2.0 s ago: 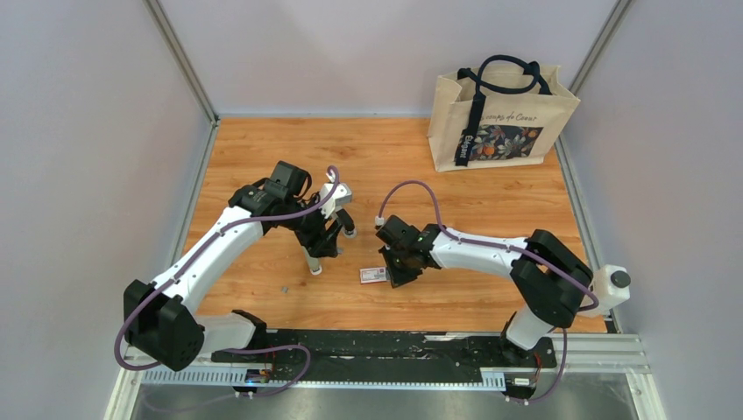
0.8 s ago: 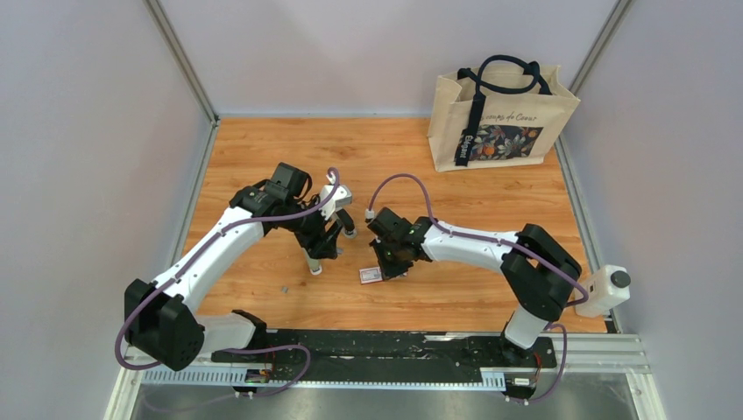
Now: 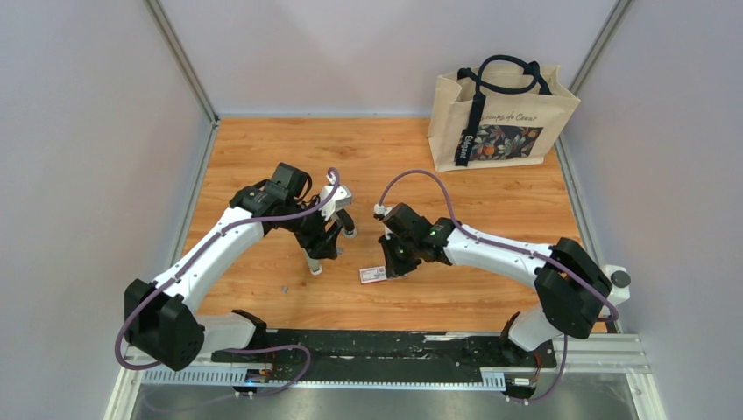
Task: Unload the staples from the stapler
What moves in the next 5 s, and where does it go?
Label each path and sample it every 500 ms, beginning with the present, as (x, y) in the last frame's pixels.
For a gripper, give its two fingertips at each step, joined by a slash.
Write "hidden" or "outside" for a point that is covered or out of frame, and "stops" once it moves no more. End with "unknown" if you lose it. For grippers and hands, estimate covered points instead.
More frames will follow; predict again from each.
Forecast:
robot's left gripper: (327, 240)/(337, 256) (327, 240)/(337, 256) (327, 240)/(337, 257) (328, 241)/(338, 257) (327, 239)/(338, 256) (334, 234)/(337, 255) (341, 238)/(338, 257) (345, 246)/(339, 265) stops
robot's right gripper: (388, 275)/(388, 275) (392, 278)/(392, 278) (391, 281)/(391, 281) (387, 276)/(387, 276) (386, 274)/(390, 272) (400, 241)/(419, 238) (401, 251)/(416, 251) (398, 247)/(412, 247) stops

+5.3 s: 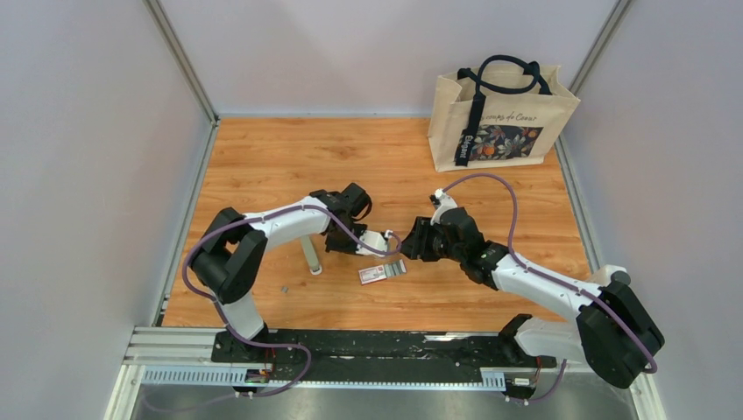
robot's left gripper: (342, 250)/(342, 250) (375, 207)/(375, 207) (393, 171)/(393, 171) (387, 175)/(387, 175) (387, 176)/(387, 176) (388, 178)/(388, 178) (389, 178)/(389, 178) (389, 178)/(389, 178) (389, 179)/(388, 179) (384, 170)/(386, 178) (343, 220)/(353, 233)
robot's right gripper: (397, 248)/(408, 248) (395, 242)/(411, 241) (391, 205)/(404, 199) (392, 198)/(402, 190) (384, 188)/(392, 182) (383, 185)/(387, 182) (381, 186)/(387, 182) (384, 189)/(387, 187) (385, 189)/(387, 188) (391, 202)/(392, 201) (392, 264)/(395, 263)

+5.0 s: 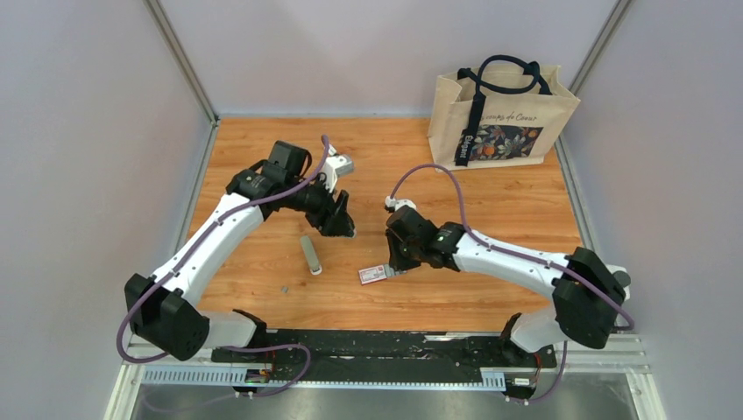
robot's left gripper: (343, 220)/(354, 232) (337, 235)/(345, 246) stops

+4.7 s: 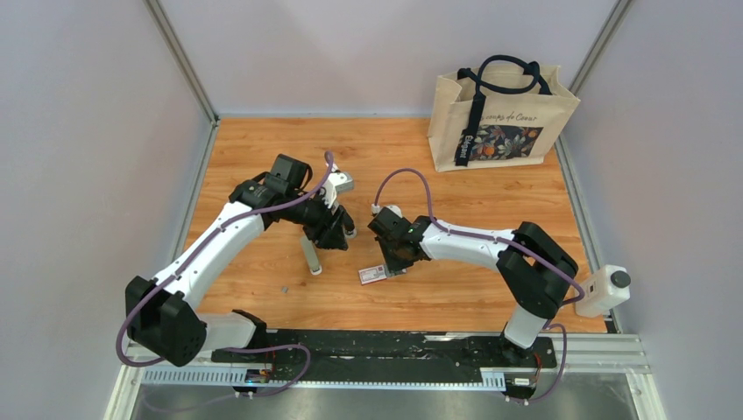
robot's left gripper: (340, 235)/(348, 247) (340, 235)/(348, 247) (340, 235)/(348, 247) (340, 235)/(348, 247) (345, 248)/(350, 257) (349, 259)/(352, 270) (351, 259)/(353, 270) (356, 262)/(357, 274) stops
robot's right gripper: (392, 268)/(395, 268) (392, 268)/(396, 267) (391, 271)/(399, 268) (388, 264)/(399, 260) (409, 247)/(412, 247) (407, 262)/(410, 262) (403, 265)/(406, 265) stops

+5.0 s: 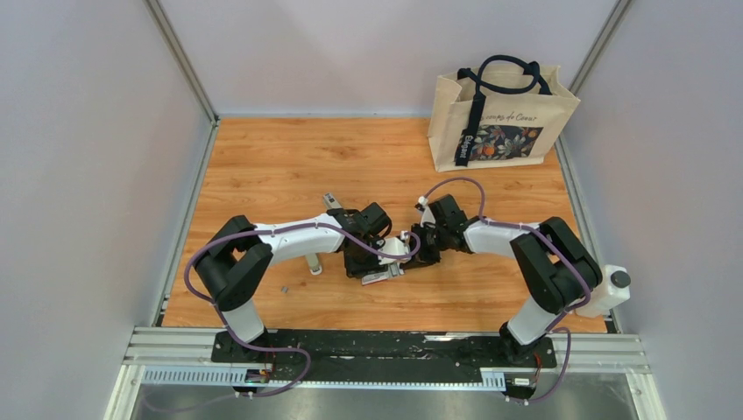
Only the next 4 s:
robot's left gripper: (360, 265)/(361, 277) (361, 263)/(363, 276) (363, 264)/(364, 276) (363, 264)/(365, 276) (363, 264)/(364, 276) (363, 264)/(364, 276) (362, 265)/(363, 276) (361, 254)/(364, 273) (322, 191)/(336, 215)
robot's right gripper: (400, 266)/(401, 267) (395, 271)/(397, 271) (392, 271)/(393, 271) (388, 269)/(393, 271) (385, 269)/(391, 271) (383, 267)/(390, 270) (382, 268)/(388, 270) (383, 262)/(404, 269) (401, 232)/(427, 237)

